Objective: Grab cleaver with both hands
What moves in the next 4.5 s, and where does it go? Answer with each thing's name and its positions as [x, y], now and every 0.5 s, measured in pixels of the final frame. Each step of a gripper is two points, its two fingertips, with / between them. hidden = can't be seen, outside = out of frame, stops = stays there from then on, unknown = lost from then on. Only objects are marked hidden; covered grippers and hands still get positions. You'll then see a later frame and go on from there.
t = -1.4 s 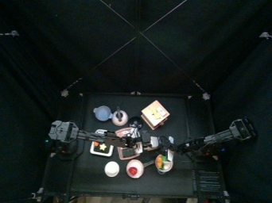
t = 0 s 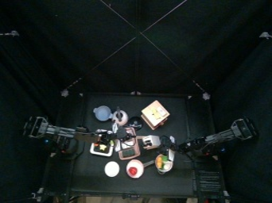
toy cleaver with pale handle: [140, 137] [134, 149] [132, 156] [134, 156] stops
robot's left gripper: [130, 137]/[131, 141] [121, 144]/[120, 148] [117, 150]/[115, 154] [120, 149]/[118, 153] [122, 152]/[121, 156] [124, 150]/[122, 154] [124, 150]/[123, 154] [124, 150]/[123, 154] stops
robot's right gripper: [157, 153]/[158, 146] [156, 153]/[157, 146] [154, 155]/[154, 148] [154, 159]/[155, 153] [153, 157]/[155, 153] [156, 147]/[161, 143] [151, 155]/[154, 148] [146, 161]/[147, 154] [145, 162]/[146, 158] [145, 161]/[145, 160]

